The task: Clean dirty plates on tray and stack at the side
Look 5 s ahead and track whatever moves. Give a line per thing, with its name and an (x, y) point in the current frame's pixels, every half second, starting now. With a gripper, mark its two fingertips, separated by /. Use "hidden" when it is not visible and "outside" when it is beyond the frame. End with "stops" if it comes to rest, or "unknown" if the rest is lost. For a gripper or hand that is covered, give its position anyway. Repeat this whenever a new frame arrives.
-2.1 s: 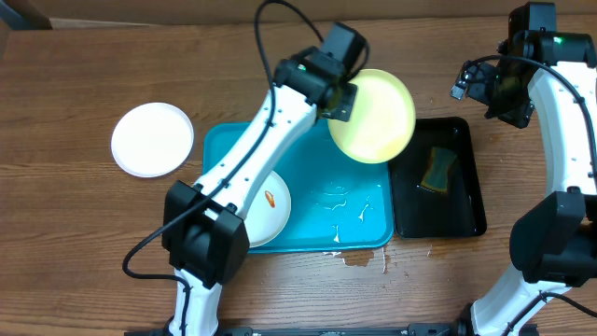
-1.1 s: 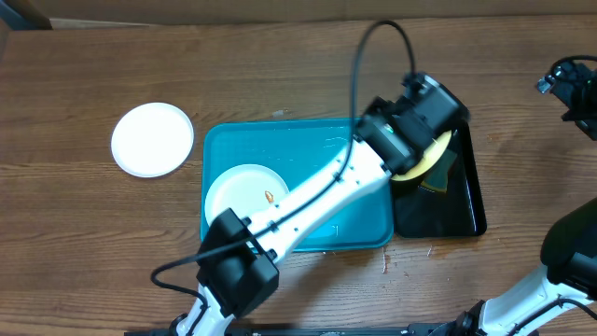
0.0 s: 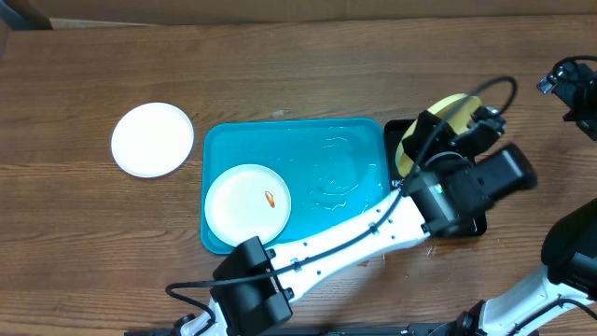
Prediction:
yellow plate: (439, 135) (377, 119) (243, 112) (151, 116) (146, 125) (151, 139) stops
robot's left gripper: (421, 113)/(421, 113) (352, 104)/(352, 104) (181, 111)/(181, 111) (92, 144)/(92, 144) (111, 147)/(111, 147) (114, 159)/(139, 131) (174, 164)/(193, 147) (252, 172)/(279, 169) (291, 176)/(311, 177) (280, 187)/(296, 184) (282, 190)/(291, 188)

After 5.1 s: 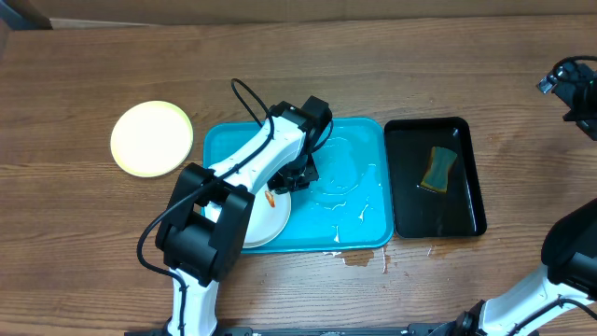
white plate: (247, 205) (262, 190) (278, 174) (278, 174) (278, 174) (278, 174) (280, 172) (285, 169) (290, 167) stops
robot's left gripper: (283, 191)/(290, 189) (302, 174)/(304, 173) (316, 153)/(340, 150) (244, 148)/(273, 148) (224, 162)/(254, 159) (233, 174)/(251, 173) (238, 179)/(246, 178) (247, 174)/(247, 174) (252, 171)/(252, 171) stops
robot's right gripper: (543, 88)/(579, 123) (543, 88)/(579, 123) (543, 88)/(579, 123) (543, 88)/(579, 123) (543, 88)/(579, 123) (543, 88)/(579, 123) (543, 88)/(579, 123) (543, 88)/(579, 123) (541, 88)/(577, 123) (496, 120)/(516, 142) (446, 141)/(468, 151)

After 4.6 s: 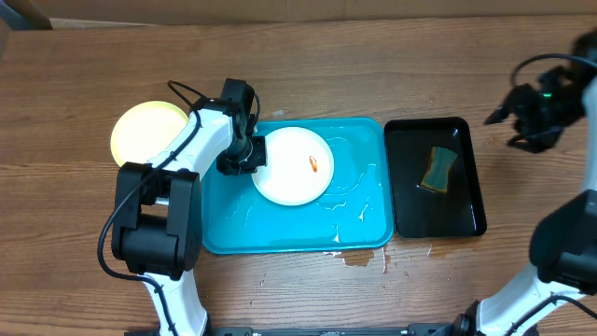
green and yellow sponge: (438, 170) (438, 170) (438, 170) (437, 173) (435, 171) (434, 173) (433, 175) (433, 175) (433, 178) (434, 182) (434, 185)
robot's right gripper: (481, 126)/(501, 144) (438, 146)/(460, 155) (425, 167)/(447, 175) (421, 172)/(452, 182) (427, 163)/(443, 168) (426, 186)/(432, 188) (418, 165)/(451, 175) (429, 161)/(443, 166) (430, 173)/(443, 176) (429, 176)/(444, 180) (427, 174)/(451, 179)

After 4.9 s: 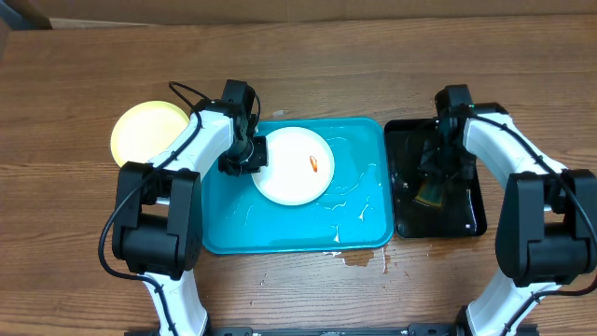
green and yellow sponge: (434, 185) (434, 185) (433, 186) (432, 185) (432, 181) (436, 168) (439, 165) (435, 150) (429, 149) hidden hidden
robot's right gripper: (426, 174)/(449, 179) (426, 183)/(450, 191) (423, 180)/(443, 188) (432, 183)/(434, 184) (431, 172)/(432, 172) (436, 160)/(436, 160) (442, 162)/(442, 162) (440, 139)/(440, 139) (445, 140)/(445, 140) (370, 133)/(370, 133) (318, 140)/(318, 140)

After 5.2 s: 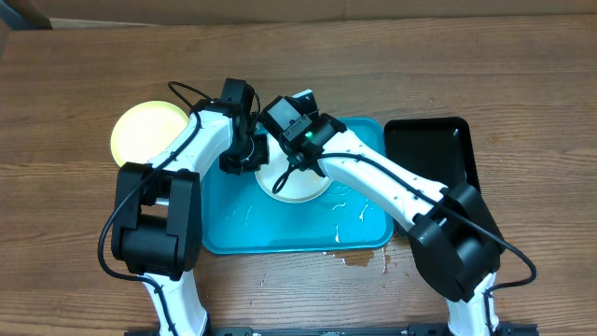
green and yellow sponge: hidden hidden hidden hidden (322, 165) (328, 149) (334, 134) (359, 133) (412, 155) (435, 160) (435, 160)
robot's right gripper: (323, 139)/(323, 139) (326, 140)/(326, 140) (329, 145)/(329, 145) (332, 151)/(332, 151) (328, 159)/(328, 159) (313, 164)/(313, 164) (307, 154)/(307, 154) (384, 127)/(384, 127) (438, 148)/(438, 148) (428, 144)/(457, 150) (514, 115)/(555, 140)

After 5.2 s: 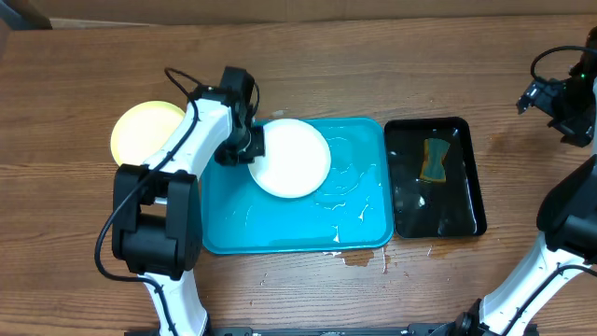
white plate: (289, 158) (288, 131) (342, 120) (422, 125) (447, 130) (431, 126) (412, 125) (353, 102) (183, 98) (135, 120) (128, 131)
robot's left gripper: (249, 160)/(249, 160) (243, 127)/(244, 127) (290, 101)/(290, 101) (390, 123)/(390, 123) (422, 113)/(422, 113) (412, 116)/(412, 116) (388, 113)/(388, 113) (309, 95)/(309, 95) (145, 125)/(145, 125) (96, 154)/(96, 154) (99, 161)/(99, 161)

